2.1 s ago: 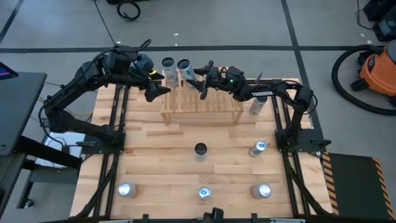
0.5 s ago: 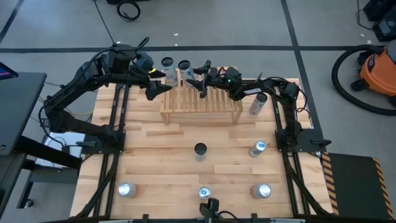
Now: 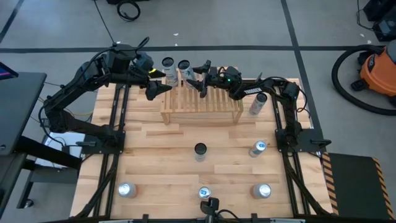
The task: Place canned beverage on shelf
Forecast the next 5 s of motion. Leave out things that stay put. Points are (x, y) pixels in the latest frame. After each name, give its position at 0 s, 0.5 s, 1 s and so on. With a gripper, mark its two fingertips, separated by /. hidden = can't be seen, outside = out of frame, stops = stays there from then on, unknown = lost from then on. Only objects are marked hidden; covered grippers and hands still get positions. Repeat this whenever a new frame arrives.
silver can with black top: (187, 74) (189, 73) (192, 74) (194, 75) (195, 75) (195, 77) (195, 78) (195, 78) (194, 77) (193, 76) (193, 74)
robot's right gripper: (187, 79)/(189, 68) (187, 78)/(190, 66) (188, 80)/(190, 67) (189, 79)/(190, 66) (193, 74)/(194, 61) (194, 78)/(194, 64) (195, 77)/(194, 64) (194, 78)/(193, 67) (193, 77)/(193, 68) (192, 76)/(191, 67) (190, 74)/(190, 64)

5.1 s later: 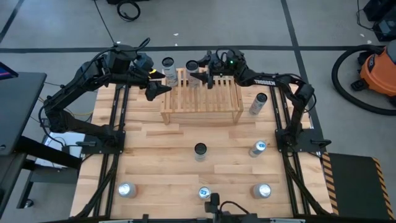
robot's right gripper: (191, 73)/(191, 64) (190, 72)/(190, 63) (188, 73)/(189, 64) (189, 75)/(189, 65) (189, 73)/(190, 63) (190, 74)/(190, 62) (193, 67)/(193, 56) (201, 66)/(197, 55) (217, 73)/(206, 62) (234, 81)/(220, 68) (233, 73)/(228, 58)

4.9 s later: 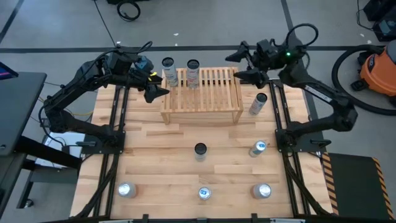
silver and teal can with blue tab: (257, 149) (257, 149) (257, 149) (257, 149) (257, 149) hidden (257, 149) (255, 145) (248, 133) (242, 121) (233, 106)
robot's right gripper: (234, 73)/(226, 58) (234, 87)/(234, 73) (240, 111)/(244, 99) (253, 131)/(260, 119) (253, 144)/(260, 131) (257, 151)/(266, 138) (258, 152)/(269, 142) (256, 153)/(265, 142) (257, 150)/(264, 143) (247, 137)/(253, 128) (239, 98)/(245, 90)

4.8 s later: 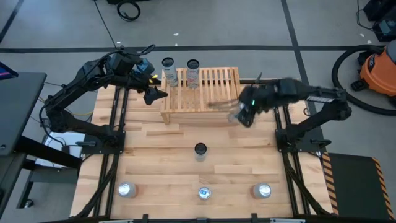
silver and teal can with blue tab: (237, 113) (224, 92) (214, 74) stops
robot's right gripper: (240, 113)/(246, 104) (228, 80)/(235, 72) (216, 76)/(222, 68) (214, 78)/(219, 69) (214, 78)/(219, 70) (214, 78)/(219, 68) (211, 78)/(217, 68) stops

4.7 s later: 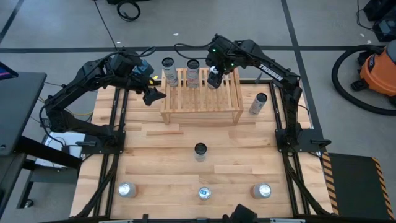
robot's right gripper: (211, 79)/(217, 69) (210, 79)/(217, 68) (209, 74)/(216, 62) (219, 80)/(225, 68) (221, 97)/(227, 84) (225, 124)/(228, 106) (233, 143)/(234, 124) (248, 139)/(248, 119) (267, 117)/(269, 100) (264, 133)/(265, 119) (257, 158)/(255, 145)

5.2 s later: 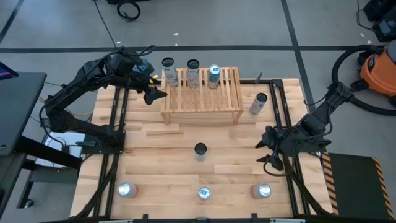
robot's right gripper: (257, 161)/(256, 148) (263, 169)/(260, 156) (263, 178)/(258, 165) (264, 188)/(260, 175) (264, 194)/(260, 181) (267, 193)/(264, 181) (267, 193)/(260, 179) (252, 155)/(249, 141) (269, 132)/(266, 119) (273, 142)/(266, 128) (278, 158)/(265, 139)

